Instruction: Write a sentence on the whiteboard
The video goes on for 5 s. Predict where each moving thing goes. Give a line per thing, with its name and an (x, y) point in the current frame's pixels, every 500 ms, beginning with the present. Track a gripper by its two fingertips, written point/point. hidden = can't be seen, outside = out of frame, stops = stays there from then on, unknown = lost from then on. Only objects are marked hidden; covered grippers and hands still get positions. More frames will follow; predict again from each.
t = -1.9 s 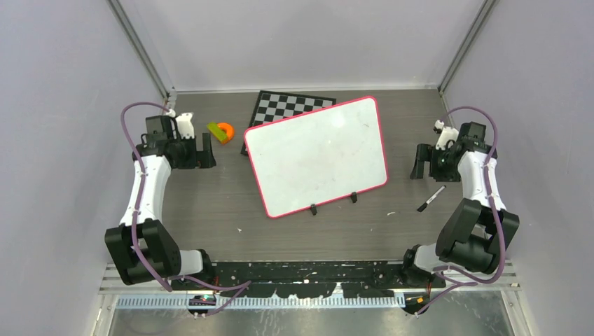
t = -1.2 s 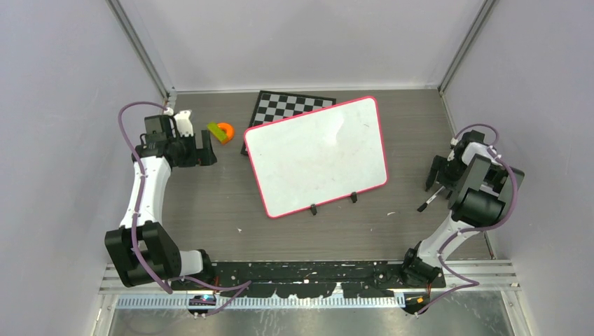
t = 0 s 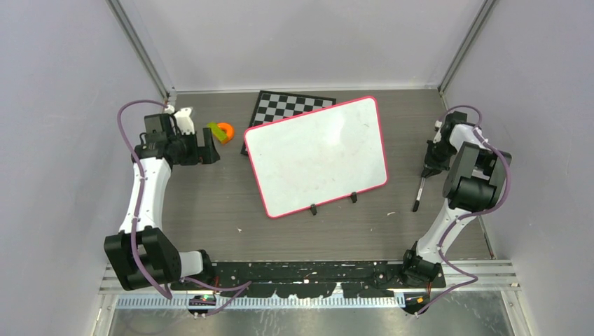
white marker pen: (420, 190) (424, 145) (368, 110) (335, 97) (328, 94) (319, 119) (311, 154) (313, 173) (316, 176) stops
black marker cap: (416, 206) (417, 162) (359, 132) (328, 120) (320, 117) (304, 138) (292, 166) (292, 181) stops
robot's left gripper: (193, 158)/(218, 156) (193, 134)/(218, 135) (258, 107)/(274, 119) (313, 120)/(321, 128) (324, 120)/(326, 123) (318, 132)/(319, 133) (289, 175)/(289, 177) (293, 185)/(293, 188) stops
robot's right gripper: (424, 176)/(425, 176) (432, 127)/(432, 127) (384, 81)/(384, 81) (341, 72)/(341, 72) (336, 68)/(337, 68) (332, 78)/(345, 80) (326, 143)/(336, 140) (313, 171)/(317, 168) (310, 179)/(313, 177) stops

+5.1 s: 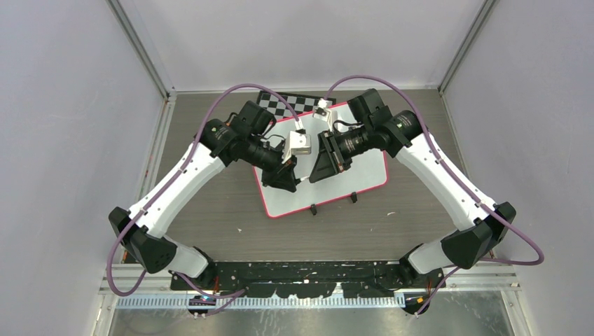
white marker pen: (317, 175) (318, 174) (319, 172) (323, 168) (347, 147) (361, 158) (363, 165) (362, 168) (355, 172) (338, 168) (318, 152)
black marker cap: (296, 182) (298, 181) (300, 181) (304, 177) hidden hidden hidden hidden (199, 211) stops
robot's left gripper: (296, 186)/(296, 189) (299, 186)/(299, 188) (301, 186)/(301, 189) (304, 185)/(304, 187) (284, 195)/(284, 197) (206, 179)/(208, 180) (197, 205)/(199, 206) (197, 211)/(199, 212) (195, 210)/(206, 216) (194, 165)/(215, 174) (230, 133)/(245, 137)
robot's right gripper: (310, 181)/(312, 179) (311, 180)/(312, 179) (311, 177)/(313, 175) (315, 172)/(316, 171) (349, 139)/(351, 138) (361, 159)/(363, 159) (362, 166)/(364, 166) (361, 168)/(363, 168) (353, 172)/(355, 172) (336, 173)/(338, 172) (310, 145)/(312, 144)

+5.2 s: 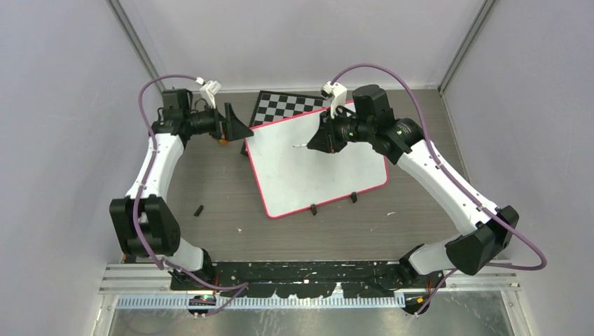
white marker pen: (313, 146) (321, 154) (324, 162) (322, 161) (313, 150) (301, 149) (296, 149) (293, 149) (298, 153) (301, 153) (303, 146)
red-framed whiteboard: (316, 157) (320, 159) (331, 166) (340, 172) stops
robot's left gripper: (240, 129)/(253, 132) (273, 135)/(275, 135) (288, 148)/(288, 148) (288, 150)/(291, 152) (277, 145)/(280, 146) stops
robot's right gripper: (310, 145)/(311, 143) (321, 151)/(322, 150) (322, 165)/(324, 163) (322, 163)/(324, 162) (309, 149)/(311, 147) (297, 147)/(300, 146) (292, 150)/(294, 149) (289, 148)/(291, 147) (294, 152)/(296, 150) (299, 156)/(301, 154) (299, 142)/(301, 141)

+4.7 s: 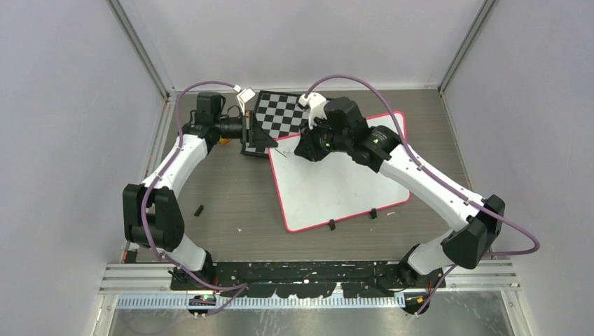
white marker pen: (301, 152) (303, 143) (303, 148) (304, 155) (305, 163) (308, 165) (308, 162) (308, 165) (311, 163) stops
robot's right gripper: (297, 151)/(299, 150) (299, 142)/(301, 141) (299, 146)/(301, 144) (298, 155)/(300, 153) (300, 161)/(302, 159) (304, 170)/(306, 168) (304, 160)/(306, 159) stops

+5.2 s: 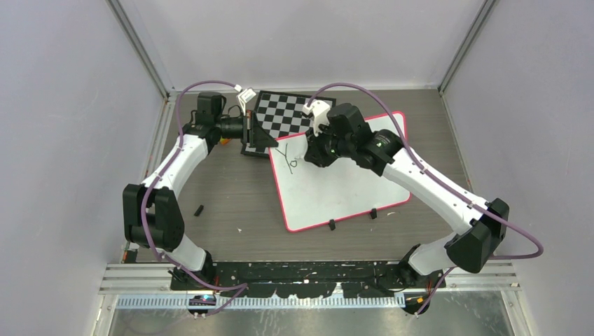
white marker pen: (312, 158) (313, 157) (316, 160) (319, 160) (320, 158) (323, 163) (326, 165) (325, 154) (323, 153) (325, 155) (327, 156)
robot's right gripper: (307, 158)/(309, 156) (309, 156)/(311, 154) (313, 160)/(314, 159) (316, 160)/(318, 158) (316, 155)/(319, 153) (317, 162)/(319, 160) (323, 163)/(325, 161) (320, 154)/(323, 152) (317, 151)/(320, 149) (321, 153)/(323, 151) (321, 156)/(323, 155)

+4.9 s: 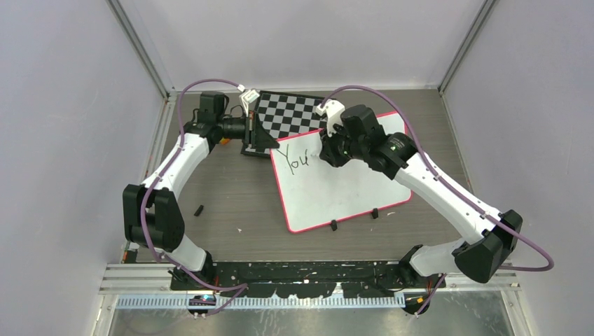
white marker pen: (328, 156) (325, 158) (328, 164) (332, 156) (333, 155) (333, 157) (336, 156) (338, 153) (336, 158) (340, 162) (348, 155)
robot's right gripper: (322, 156)/(324, 154) (320, 157)/(323, 155) (324, 164)/(326, 162) (327, 156)/(329, 154) (327, 156)/(329, 154) (328, 157)/(330, 155) (331, 156)/(334, 155) (335, 152)/(337, 150) (330, 154)/(332, 153) (335, 161)/(337, 160) (342, 155)/(344, 153)

